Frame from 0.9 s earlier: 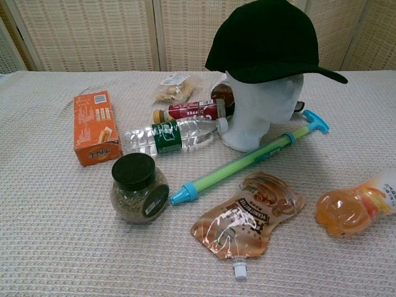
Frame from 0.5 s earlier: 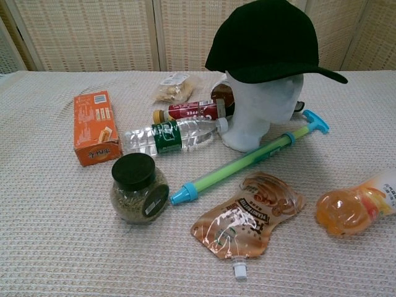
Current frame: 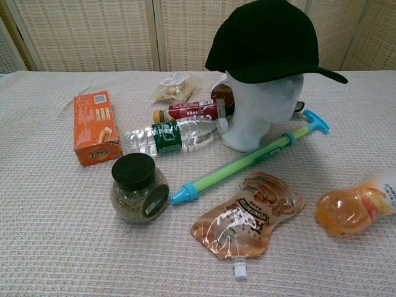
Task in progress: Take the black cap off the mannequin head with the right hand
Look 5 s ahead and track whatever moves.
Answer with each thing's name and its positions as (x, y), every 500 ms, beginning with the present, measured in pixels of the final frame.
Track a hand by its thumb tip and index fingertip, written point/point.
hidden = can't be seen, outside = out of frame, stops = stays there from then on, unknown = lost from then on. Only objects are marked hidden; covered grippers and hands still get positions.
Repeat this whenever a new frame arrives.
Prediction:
black baseball cap: (268, 43) (268, 43) (267, 44) (272, 38) (279, 27) (289, 22) (326, 35) (358, 76) (358, 118) (358, 123) (358, 123)
black robot hand: outside (347, 85)/(335, 48) (333, 80)/(327, 58) (329, 58)/(326, 48) (339, 35)/(336, 22) outside outside outside (393, 91)/(377, 78) (393, 84)/(362, 60) outside

